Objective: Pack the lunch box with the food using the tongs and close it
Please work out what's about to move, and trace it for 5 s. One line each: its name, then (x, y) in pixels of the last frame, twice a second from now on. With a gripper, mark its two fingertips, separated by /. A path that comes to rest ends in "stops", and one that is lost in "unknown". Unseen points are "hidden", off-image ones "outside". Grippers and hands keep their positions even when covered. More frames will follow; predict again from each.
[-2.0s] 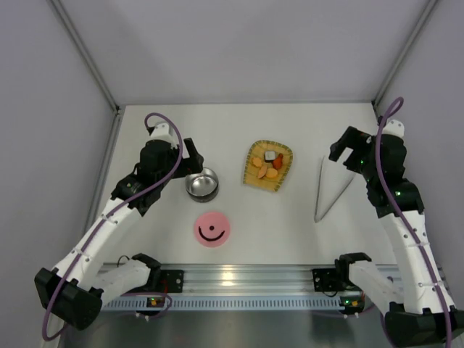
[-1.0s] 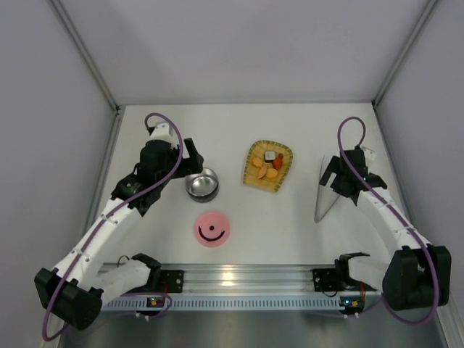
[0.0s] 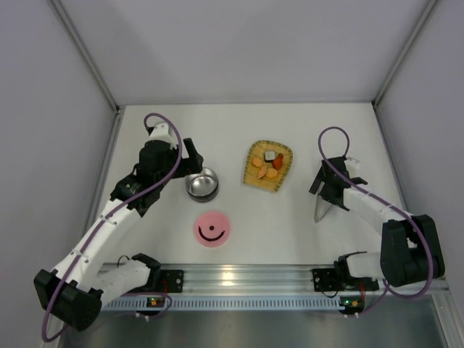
metal tongs: (330, 189) (330, 189) (328, 189) (330, 184) (333, 174) (328, 166) (303, 174) (293, 177) (288, 176) (285, 172) (283, 174)
robot's right gripper: (317, 192)/(340, 203) (316, 192)/(339, 202) (318, 194)/(334, 201) (320, 190)/(332, 195) (324, 181)/(336, 186) (322, 169)/(333, 173) (296, 177)/(307, 178) (288, 184)/(300, 184) (284, 184)/(296, 184) (281, 181)/(292, 181) (280, 184)/(289, 184)

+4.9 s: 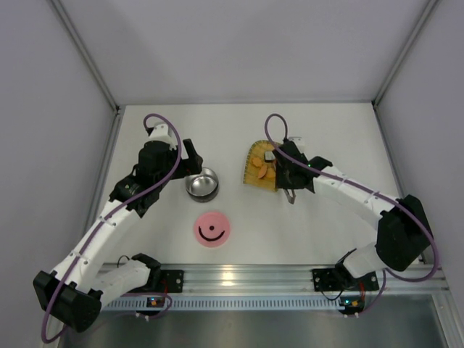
metal tongs: (283, 174) (282, 171) (281, 170) (248, 181) (230, 187) (219, 191) (233, 179) (264, 174) (276, 168) (276, 167) (276, 165)
red toy drumstick: (278, 162) (277, 159) (275, 152) (236, 161) (214, 172) (201, 184) (198, 186) stops
robot's left gripper: (176, 163)/(201, 159) (176, 163)/(201, 159) (176, 163)/(201, 159) (166, 164)/(191, 155) (158, 154)/(184, 144) (154, 155)/(181, 145) (154, 155)/(180, 145) (155, 158)/(182, 148) stops
robot's right gripper: (280, 183)/(290, 183) (280, 180)/(287, 180) (282, 173)/(289, 174) (246, 185)/(253, 183) (224, 202)/(230, 200) (215, 201)/(228, 196) (234, 179)/(247, 176) (270, 177)/(283, 177) (274, 178)/(286, 178) (270, 175)/(282, 174) (274, 173)/(281, 172)

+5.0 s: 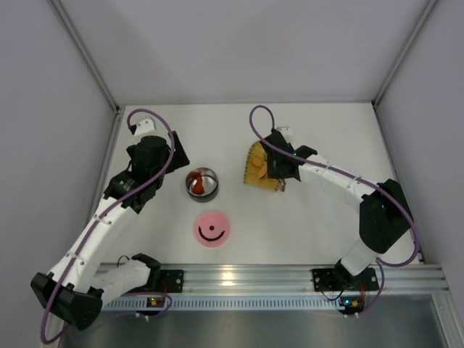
metal tongs: (276, 165) (273, 163) (261, 170) (227, 189) (223, 191) (255, 169) (273, 176) (274, 182) (274, 183) (273, 180) (244, 180)
black and white sushi piece: hidden hidden (249, 153) (210, 174) (206, 189) stops
orange salmon slice: (262, 172) (262, 172) (262, 172) hidden hidden hidden (262, 172) (262, 172) (264, 170) (265, 166) (226, 160)
robot's right gripper: (274, 173)/(281, 172) (275, 168)/(282, 168) (256, 178)/(263, 177) (226, 194)/(233, 192) (222, 198)/(233, 194) (246, 177)/(258, 174) (270, 180)/(282, 179) (271, 189)/(281, 189) (271, 190)/(278, 189) (272, 186)/(277, 186) (246, 181)/(251, 180)

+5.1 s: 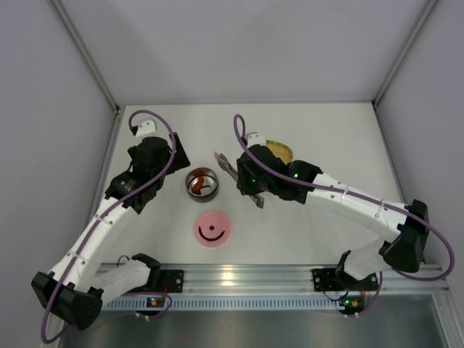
metal tongs: (239, 180) (226, 197) (225, 190) (260, 174) (277, 175) (279, 182) (279, 184) (278, 182) (261, 178) (234, 183) (222, 194)
orange salmon slice: (220, 159) (208, 182) (199, 186) stops
round orange cracker: hidden hidden hidden hidden hidden (272, 173) (272, 173) (270, 169) (250, 162) (219, 165) (207, 179)
robot's right gripper: (238, 185)/(243, 184) (223, 203)/(231, 200) (222, 196)/(233, 192) (263, 175)/(275, 174) (274, 183)/(286, 182) (275, 189)/(288, 188) (276, 191)/(286, 189) (277, 189)/(285, 188) (269, 178)/(277, 177) (231, 190)/(238, 187) (220, 199)/(229, 195)

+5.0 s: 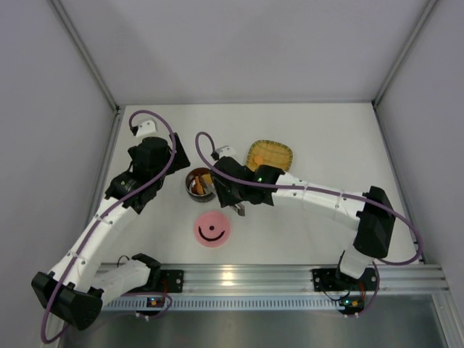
metal tongs: (222, 194) (219, 186) (255, 171) (269, 168) (269, 168) (271, 169) (272, 170) (269, 170) (252, 177) (226, 189) (222, 189)
flower-shaped orange cookie: (259, 160) (259, 160) hidden (259, 160) (259, 160) (261, 159) (263, 158) (260, 155) (240, 160) (212, 174) (209, 176)
robot's right gripper: (220, 199)/(229, 195) (217, 192)/(229, 187) (250, 177)/(263, 175) (265, 175)/(278, 174) (264, 176)/(276, 175) (267, 177)/(277, 177) (268, 177)/(275, 177) (270, 171)/(277, 171) (242, 182)/(249, 180) (225, 196)/(232, 194) (220, 195)/(230, 192)

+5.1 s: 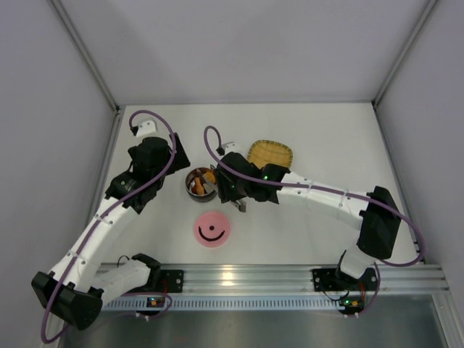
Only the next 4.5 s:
metal tongs: (222, 189) (248, 179) (315, 158) (322, 172) stops
robot's left gripper: (156, 162)/(183, 153) (156, 162)/(183, 153) (158, 162)/(184, 154) (161, 164)/(187, 156) (162, 165)/(188, 156) (161, 165)/(187, 156) (159, 163)/(185, 154) (145, 145)/(172, 132) (140, 146)/(167, 133) (140, 146)/(167, 134)
robot's right gripper: (220, 195)/(230, 191) (223, 191)/(233, 187) (306, 159)/(317, 163) (316, 178)/(327, 182) (309, 178)/(327, 185) (313, 162)/(333, 171) (257, 183)/(275, 179) (210, 231)/(220, 218) (202, 238)/(209, 226) (203, 236)/(209, 227)

